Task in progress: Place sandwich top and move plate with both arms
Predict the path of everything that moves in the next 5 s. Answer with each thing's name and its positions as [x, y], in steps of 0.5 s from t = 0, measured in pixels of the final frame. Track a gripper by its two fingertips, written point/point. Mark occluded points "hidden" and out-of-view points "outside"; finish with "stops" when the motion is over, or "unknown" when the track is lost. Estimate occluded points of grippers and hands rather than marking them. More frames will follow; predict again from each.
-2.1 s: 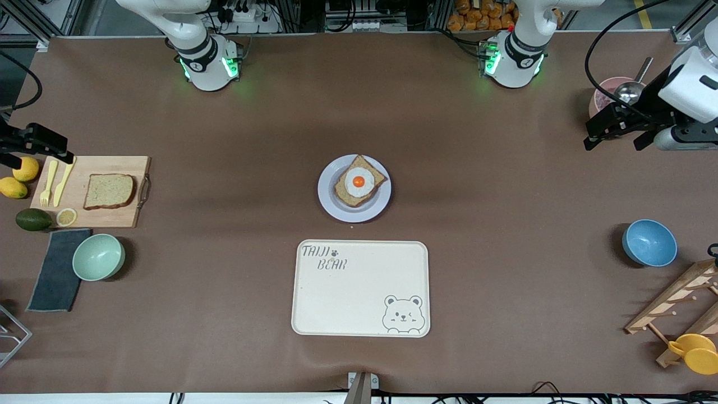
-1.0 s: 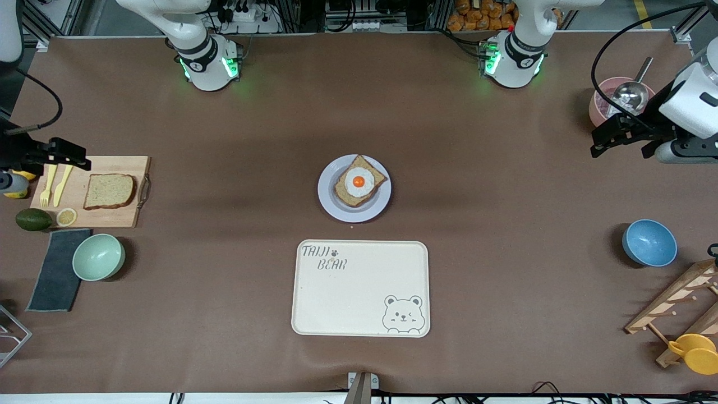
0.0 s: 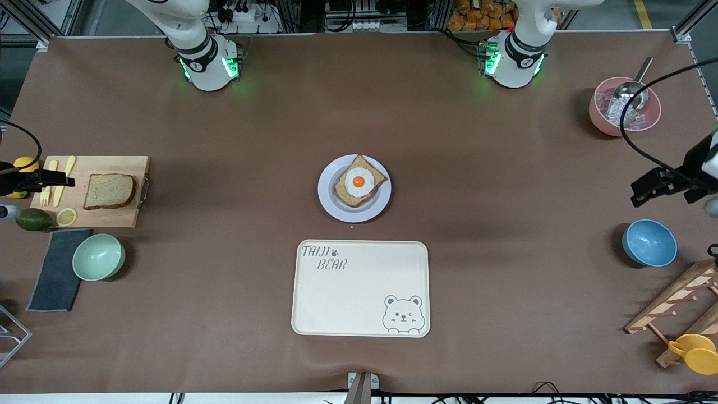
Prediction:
plain bread slice: [110, 191] [110, 191] [110, 191] [110, 191] [110, 190] [113, 190] [131, 195] [188, 201] [256, 201] [315, 187] [351, 179]
robot's left gripper: [635, 204]/[683, 200] [584, 246]/[617, 240] [532, 253]/[561, 248] [498, 251]/[525, 247] [482, 250]/[508, 245] [477, 246]/[502, 238] [477, 235]/[501, 227] [451, 208]/[476, 209] [433, 195]/[456, 201] [439, 201]/[460, 209] [426, 200]/[445, 207]
robot's right gripper: [42, 188]/[73, 183] [49, 195]/[72, 188] [70, 203]/[87, 196] [76, 204]/[90, 197] [88, 203]/[93, 200] [88, 202]/[91, 200] [100, 204]/[100, 204] [163, 213]/[164, 213] [238, 212]/[239, 212] [292, 194]/[293, 193] [332, 186]/[333, 186]

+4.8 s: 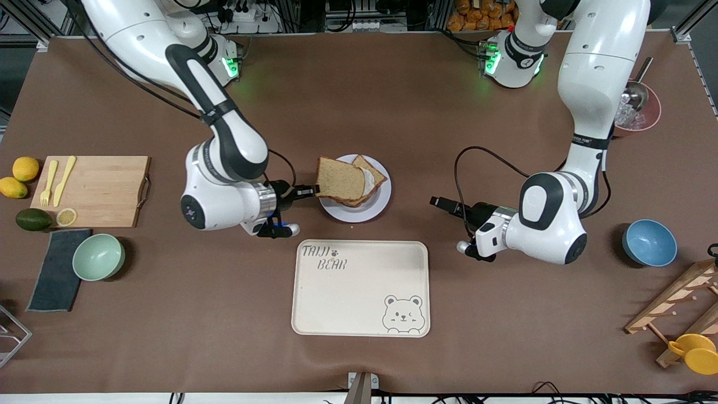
plain bread slice: [340, 180] [361, 178] [360, 179] [358, 179] [358, 180] [358, 180] [358, 180] [357, 178] [356, 182] [357, 192] [365, 211]
round white plate: [355, 189] [358, 189] [358, 189] [359, 189] [359, 189] [359, 189] [359, 189] [359, 188] [360, 192] [362, 201] [369, 219]
bread slice with fried egg: [359, 182] [362, 182] [363, 182] [363, 182] [363, 182] [363, 182] [363, 182] [363, 181] [363, 185] [365, 194] [372, 212]
robot's left gripper: [431, 201]/[450, 208] [419, 200]/[437, 207] [403, 203]/[421, 209] [389, 200]/[408, 205] [384, 191]/[400, 199] [381, 192]/[394, 203] [381, 191]/[391, 202] [383, 192]/[385, 195] [383, 193]/[384, 194] [389, 203]/[389, 203] [395, 217]/[395, 217]
robot's right gripper: [318, 187]/[319, 187] [339, 182]/[340, 182] [327, 184]/[340, 183] [292, 195]/[316, 196] [218, 205]/[246, 206] [130, 208]/[163, 213] [76, 205]/[114, 210] [21, 192]/[66, 192] [9, 165]/[55, 163] [4, 156]/[49, 154] [7, 154]/[52, 153]

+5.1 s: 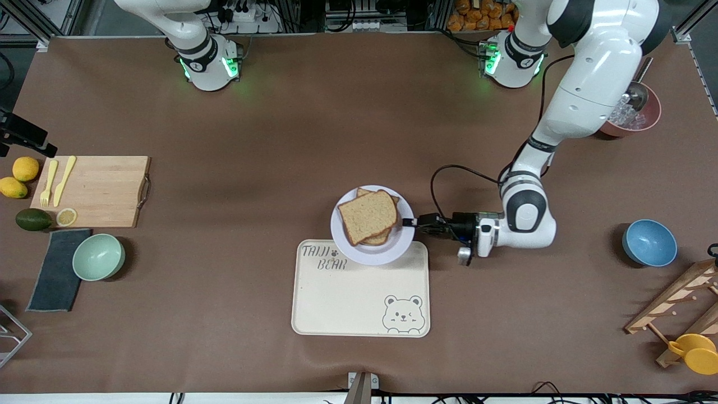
plain bread slice: [368, 217] [382, 240] [362, 269] [359, 275] [355, 278] [356, 280] [362, 284] stops
round white plate: [372, 226] [387, 248] [370, 273] [368, 280] [364, 283] [366, 285] [371, 290] stops
bread slice with fried egg: [375, 218] [388, 240] [368, 264] [364, 272] [359, 275] [362, 277] [368, 282] stops
robot's left gripper: [403, 223]/[403, 223] [420, 242]/[420, 242] [397, 258]/[398, 258] [395, 266]/[395, 266] [389, 266]/[390, 267] [390, 267]/[391, 268] [406, 278]/[411, 283] [417, 283]/[424, 288] [434, 279]/[448, 285] [468, 284]/[488, 291] [506, 273]/[532, 281]
robot's right gripper: [9, 153]/[53, 153] [12, 151]/[59, 154] [14, 152]/[60, 154] [16, 152]/[62, 155] [15, 152]/[62, 155] [14, 152]/[61, 155] [14, 152]/[60, 155] [12, 151]/[58, 155] [14, 149]/[59, 153] [34, 149]/[77, 151] [41, 148]/[83, 149]

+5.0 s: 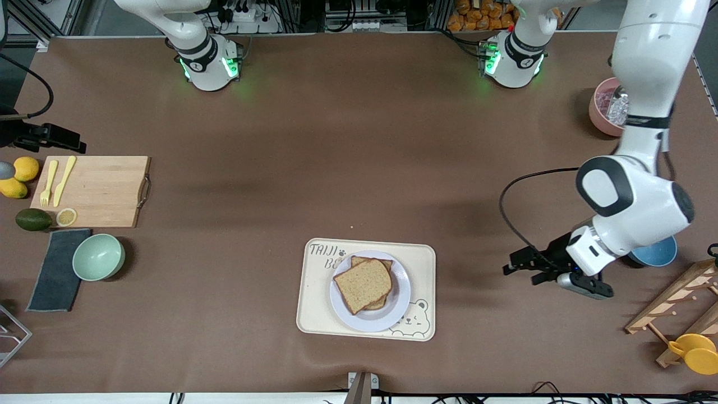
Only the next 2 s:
robot's left gripper: [504, 273]/[530, 282] [549, 243]/[582, 252] [568, 213]/[608, 223] [557, 158]/[603, 163] [581, 130]/[629, 135]
robot's right gripper: [40, 147]/[83, 148] [43, 154]/[87, 153] [26, 140]/[70, 144] stops

